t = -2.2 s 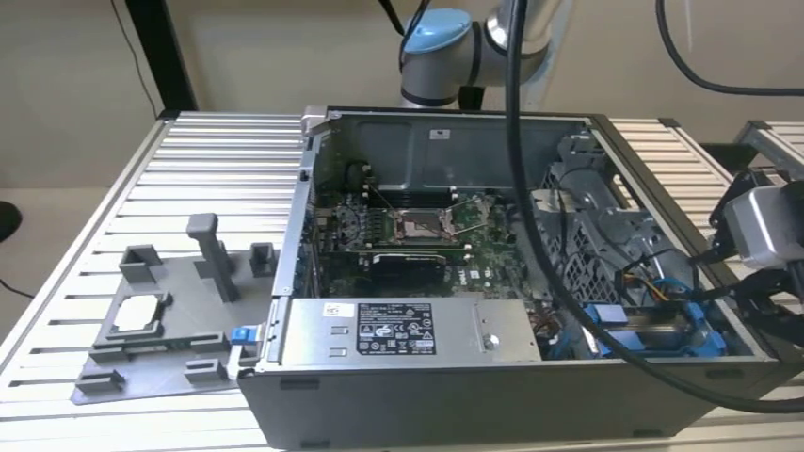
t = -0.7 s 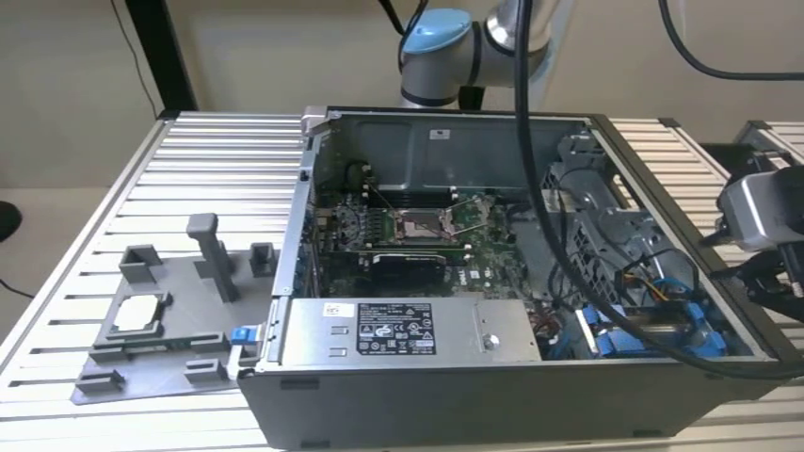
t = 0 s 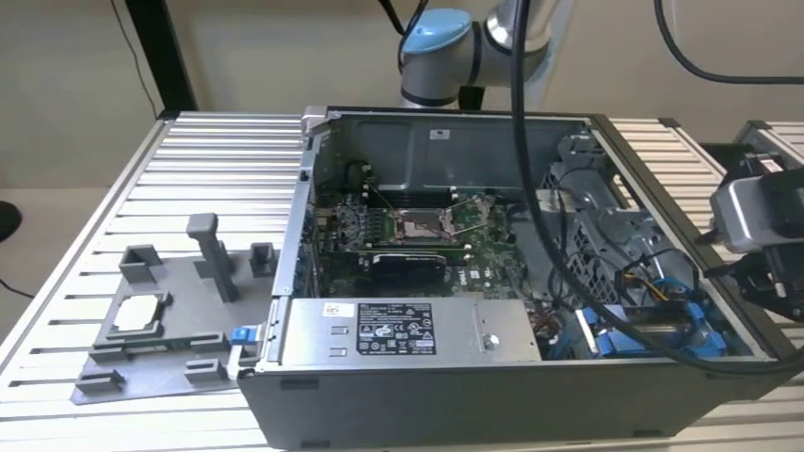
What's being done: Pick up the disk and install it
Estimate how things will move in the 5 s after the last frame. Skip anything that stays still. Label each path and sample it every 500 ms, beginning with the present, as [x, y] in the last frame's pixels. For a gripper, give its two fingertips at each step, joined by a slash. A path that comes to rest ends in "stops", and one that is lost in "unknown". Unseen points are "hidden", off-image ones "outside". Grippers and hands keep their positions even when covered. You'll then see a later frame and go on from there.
black drive cable: [657, 272] [654, 272] [651, 271] [642, 272] [639, 272] [639, 271] [645, 272] [650, 273] [655, 274] stops
gripper: [705, 209]/[734, 296] [695, 213]/[723, 299] [681, 214]/[706, 301] [667, 215]/[688, 302] [665, 214]/[684, 301] [668, 210]/[687, 298] [677, 209]/[696, 297] [687, 199]/[705, 289] [702, 191]/[720, 282] [719, 190]/[738, 283] [736, 207]/[755, 305]

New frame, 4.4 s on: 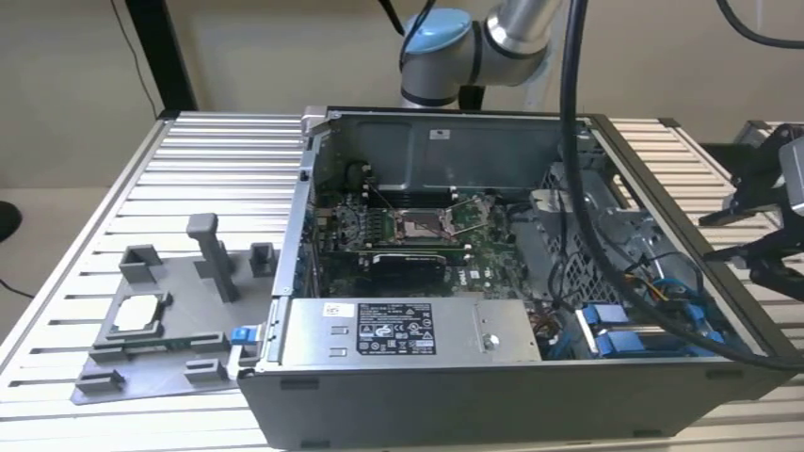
gripper: [716, 188]/[734, 281] [732, 203]/[752, 300] [747, 225]/[768, 327] [749, 243]/[770, 347] [732, 250]/[756, 353] [718, 255]/[743, 357] [706, 253]/[731, 350] [702, 250]/[728, 347] [706, 250]/[732, 346] [707, 298]/[707, 298] [707, 298]/[707, 298]

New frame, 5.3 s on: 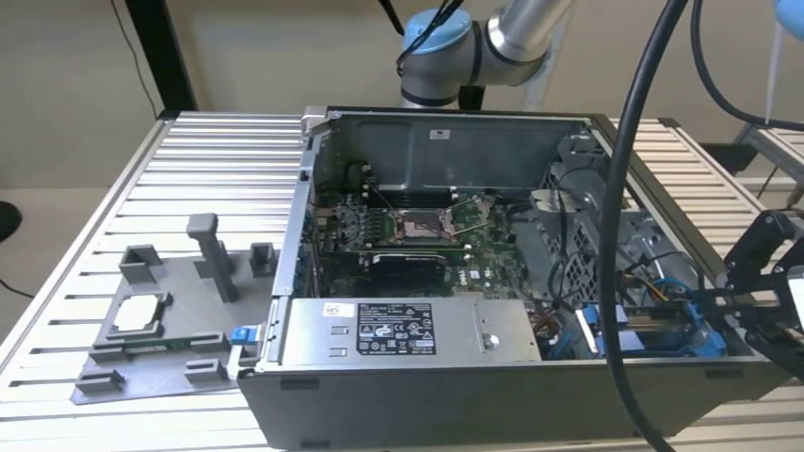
black drive cable: [660, 275] [660, 275] [658, 273] [655, 270] [648, 271] [642, 272] [636, 273] [637, 276] [640, 278] [646, 278] [653, 277]
gripper: [707, 298]/[707, 298] [706, 297]/[706, 297] [701, 295]/[701, 295] [695, 287]/[695, 287] [683, 287]/[683, 287] [670, 289]/[670, 289] [657, 296]/[657, 296] [652, 310]/[652, 310] [652, 304]/[652, 304] [658, 301]/[658, 301] [668, 298]/[668, 298]

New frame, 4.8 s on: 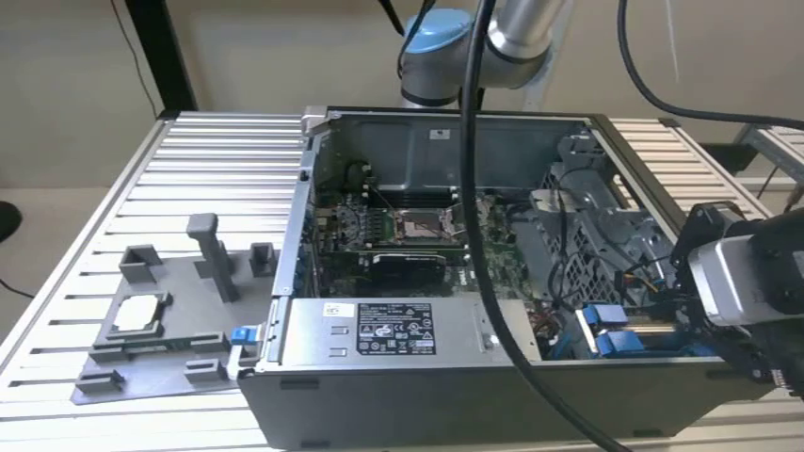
gripper: [664, 299]/[664, 299] [677, 298]/[677, 298] [693, 297]/[693, 297] [707, 249]/[738, 347] [712, 250]/[743, 348] [707, 252]/[738, 349] [699, 249]/[730, 344] [692, 290]/[692, 290] [685, 285]/[685, 285] [688, 283]/[688, 283] [698, 294]/[698, 294]

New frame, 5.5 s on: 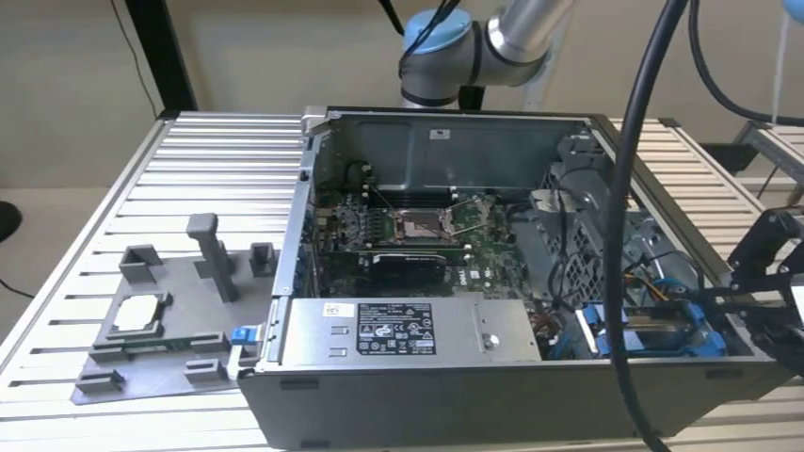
gripper: [712, 296]/[712, 296] [722, 247]/[752, 343] [717, 248]/[748, 345] [708, 251]/[742, 346] [699, 254]/[736, 348] [702, 254]/[740, 348] [700, 254]/[739, 347] [698, 253]/[736, 345] stops

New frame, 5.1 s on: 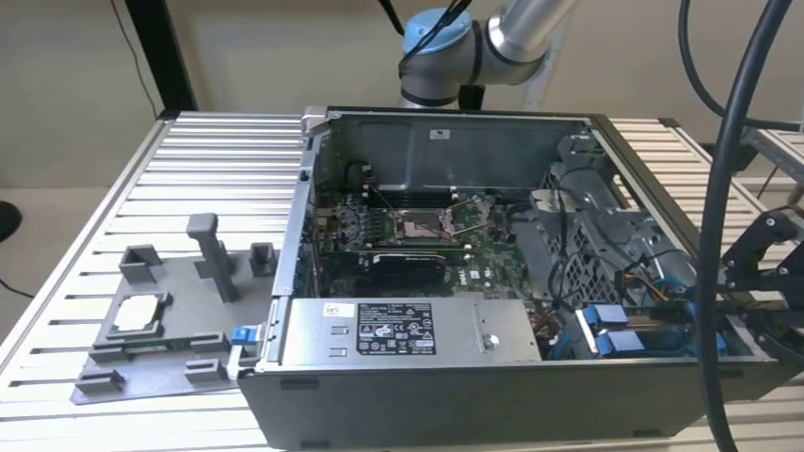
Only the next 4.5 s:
black drive cable: [658, 274] [657, 273] [656, 272] [655, 272] [653, 272] [652, 271] [647, 271] [641, 271] [636, 270] [631, 270]
gripper: [699, 248]/[737, 340] [699, 247]/[734, 340] [699, 263]/[718, 320] [701, 290]/[701, 290] [698, 289]/[698, 289] [687, 290]/[687, 290] [674, 290]/[674, 290] [664, 291]/[664, 291] [656, 291]/[656, 291] [649, 294]/[649, 294]

